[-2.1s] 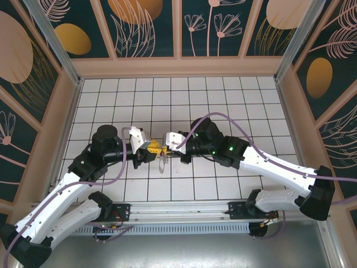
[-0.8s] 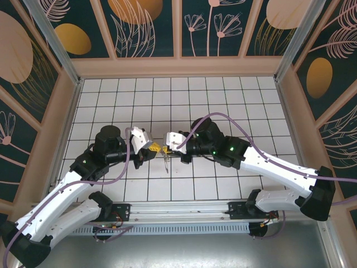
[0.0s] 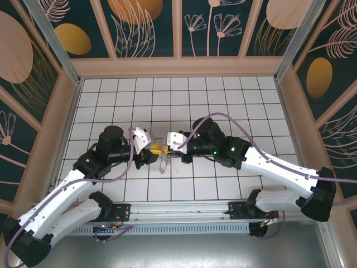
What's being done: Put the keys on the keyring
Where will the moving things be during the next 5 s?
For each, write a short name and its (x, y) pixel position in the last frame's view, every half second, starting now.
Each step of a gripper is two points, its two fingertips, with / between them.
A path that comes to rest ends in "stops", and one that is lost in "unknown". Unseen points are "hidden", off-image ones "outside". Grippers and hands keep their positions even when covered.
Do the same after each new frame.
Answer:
robot's left gripper: (160, 147)/(162, 152) (162, 149)/(163, 151) stops
robot's right gripper: (165, 149)/(165, 149) (164, 149)/(164, 149) (165, 149)/(165, 149) (170, 151)/(170, 151) (173, 153)/(173, 153) (173, 157)/(175, 148) (170, 155)/(171, 148) (168, 152)/(168, 152) stops

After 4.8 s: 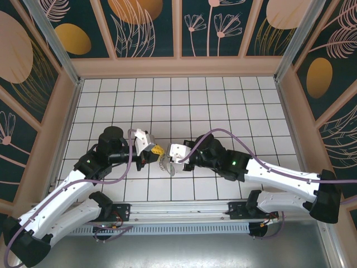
metal keyring holder with rings: (166, 164) (166, 162) (166, 162) (167, 162) (167, 161) (168, 160) (167, 158) (166, 156) (167, 156) stops
robot's left gripper: (164, 152)/(164, 152) (164, 151)/(164, 151) (164, 149)/(164, 149) (165, 150)/(165, 150) (165, 150)/(165, 150) (166, 150)/(166, 150) (162, 140)/(164, 145) (160, 140)/(163, 146) (162, 143)/(164, 147) stops
robot's right gripper: (170, 152)/(170, 152) (167, 153)/(167, 153) (175, 151)/(177, 145) (173, 154)/(174, 147) (169, 152)/(170, 148) (168, 150)/(168, 150) (166, 142)/(166, 142) (165, 145)/(165, 145) stops

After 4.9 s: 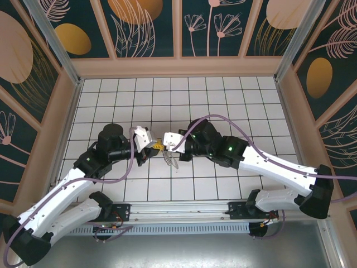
robot's left gripper: (163, 145)/(163, 145) (165, 144)/(165, 144) (166, 145)/(166, 145) (165, 144)/(165, 144) (166, 145)/(166, 145) (166, 146)/(166, 146) (166, 146)/(166, 146) (166, 146)/(166, 146) (162, 137)/(164, 142) (163, 141)/(164, 145) (163, 145)/(163, 145)
robot's right gripper: (167, 145)/(167, 145) (169, 149)/(169, 146) (169, 147)/(169, 147) (168, 151)/(168, 147) (177, 143)/(179, 137) (172, 150)/(172, 144) (170, 150)/(170, 146) (169, 147)/(169, 147) stops

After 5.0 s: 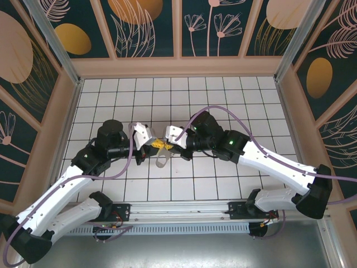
robot's right gripper: (166, 146)/(166, 146) (168, 149)/(169, 146) (170, 147)/(170, 146) (171, 153)/(171, 149) (174, 149)/(176, 141) (171, 149)/(172, 146) (172, 148)/(172, 148) (173, 144)/(173, 144) (171, 146)/(171, 146) (174, 146)/(176, 140) (173, 147)/(175, 140)

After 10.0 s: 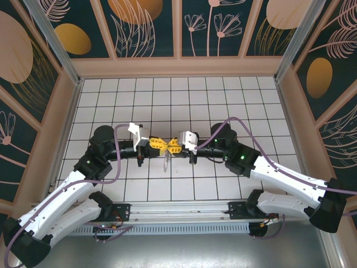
metal keyring holder with rings: (167, 159) (167, 156) (169, 151) (167, 154) (168, 153) (168, 154) (168, 157) (169, 156) (167, 158) (164, 161) (163, 161)
robot's left gripper: (167, 146)/(167, 146) (166, 142)/(166, 143) (161, 139)/(163, 144) (164, 141)/(165, 146) (166, 142)/(167, 146) stops

